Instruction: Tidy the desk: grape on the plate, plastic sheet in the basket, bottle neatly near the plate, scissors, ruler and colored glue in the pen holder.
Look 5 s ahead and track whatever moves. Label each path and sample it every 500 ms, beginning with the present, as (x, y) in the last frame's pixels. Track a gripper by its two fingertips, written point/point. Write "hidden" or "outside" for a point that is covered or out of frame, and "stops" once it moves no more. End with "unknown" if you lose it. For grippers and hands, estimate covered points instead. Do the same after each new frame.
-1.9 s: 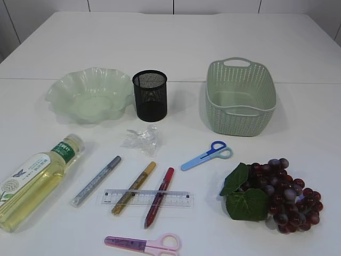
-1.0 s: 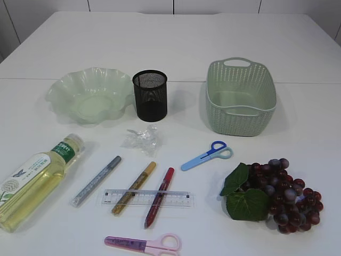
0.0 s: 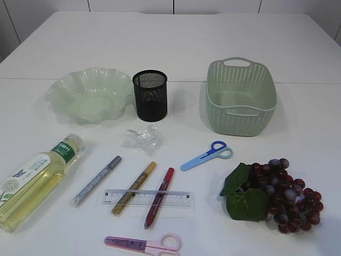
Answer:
bunch of dark red grapes with leaves: (272, 195) (272, 195) (272, 195) (272, 195) (272, 195) (271, 193) (268, 190) (265, 189) (261, 191) (254, 195) (245, 184)
robot's right gripper: outside outside (318, 217)/outside (296, 228)/(321, 212) (288, 223)/(311, 205) (275, 220)/(295, 201) (271, 220)/(290, 203) (269, 208)/(276, 205) (260, 214)/(266, 211) (254, 212)/(259, 209) (248, 189)/(252, 187)

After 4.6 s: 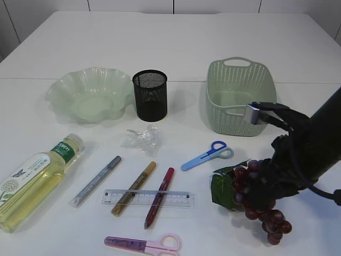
bunch of dark red grapes with leaves: (252, 197) (242, 180) (232, 162) (228, 144) (226, 127) (218, 120) (208, 112) (202, 97) (196, 81) (196, 75) (195, 75)
robot's left gripper: outside outside outside outside outside/(0, 143) (59, 108)/(69, 128) (119, 96)/(132, 119) (143, 104)/(154, 127) (155, 70)/(167, 95) (182, 75)/(194, 103) (206, 69)/(218, 95)
robot's right gripper: (252, 206)/(257, 203) (247, 183)/(251, 181) (233, 146)/(238, 145) (234, 133)/(239, 132) (231, 114)/(236, 115) (224, 103)/(230, 106) (208, 82)/(214, 88) (193, 53)/(198, 63) (187, 38)/(192, 50) (185, 31)/(190, 44) (184, 27)/(189, 40)

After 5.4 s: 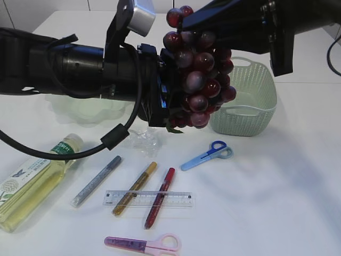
bunch of dark red grapes with leaves: (198, 71) (198, 71) (198, 71) (195, 70) (188, 67) (175, 64) (142, 62) (114, 64) (76, 36) (75, 46) (80, 65)
robot's left gripper: (210, 79)/(215, 91) (210, 81)/(215, 89) (209, 82)/(213, 88) (209, 83)/(212, 88) (197, 69)/(200, 73) (178, 59)/(182, 63) (142, 55)/(147, 57) (113, 45)/(119, 47) (69, 14)/(75, 15) (69, 26)/(75, 28) (75, 52)/(81, 53)
robot's right gripper: (184, 27)/(189, 40) (184, 27)/(189, 40) (184, 26)/(189, 41) (180, 13)/(191, 47) (177, 2)/(195, 55) (178, 9)/(196, 58) (190, 52)/(212, 84) (201, 76)/(224, 98) (204, 80)/(227, 100) (207, 85)/(230, 103) (208, 86)/(232, 104)

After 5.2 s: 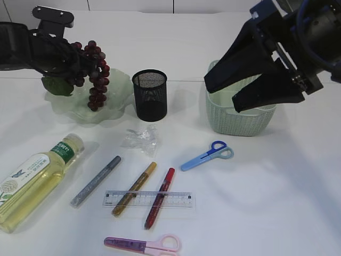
bunch of dark red grapes with leaves: (83, 74) (80, 76) (84, 77) (91, 84) (98, 89) stops
robot's left gripper: (78, 59)/(83, 60) (72, 63)/(81, 64) (72, 62)/(85, 64) (70, 62)/(86, 63) (69, 62)/(84, 63) (87, 44)/(101, 46) (110, 62)/(119, 66) (65, 74)/(78, 77) (16, 69)/(33, 70) outside outside
robot's right gripper: (208, 86)/(232, 104) (208, 87)/(232, 104) (208, 87)/(232, 104) (208, 87)/(232, 104) (208, 87)/(232, 105) (208, 87)/(232, 105) (210, 89)/(233, 106) (220, 102)/(244, 114) (226, 109)/(251, 117) (244, 128)/(268, 126) (217, 141)/(243, 129)

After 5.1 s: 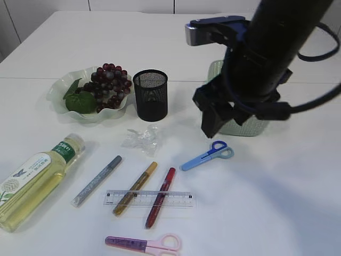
crumpled clear plastic sheet: (142, 140) (142, 140) (142, 140) (142, 140) (142, 140) (143, 142) (145, 144) (146, 144) (152, 139) (156, 121) (171, 84)
robot's right gripper: (208, 133)/(234, 122) (159, 113)/(182, 104) (147, 125)/(169, 116) (139, 123)/(161, 114) (135, 127)/(156, 119) (135, 130)/(156, 121) (136, 140)/(157, 132) (144, 138)/(150, 135) (150, 135)/(152, 134) (152, 106)/(154, 105) (161, 70)/(163, 70)

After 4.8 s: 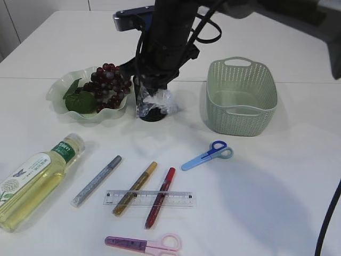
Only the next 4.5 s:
crumpled clear plastic sheet: (156, 103) (195, 57) (250, 51) (257, 56) (256, 61) (245, 113) stops
robot's left gripper: outside outside outside outside outside outside outside outside outside/(16, 129) (11, 133)/(34, 148)
robot's right gripper: (153, 91)/(155, 90) (194, 44)/(196, 43) (255, 36)/(257, 36) (256, 46)/(258, 46) (248, 48)/(266, 45) (244, 49)/(268, 45) (251, 49)/(278, 47) (293, 67)/(327, 67) (324, 94)/outside (318, 93)/outside

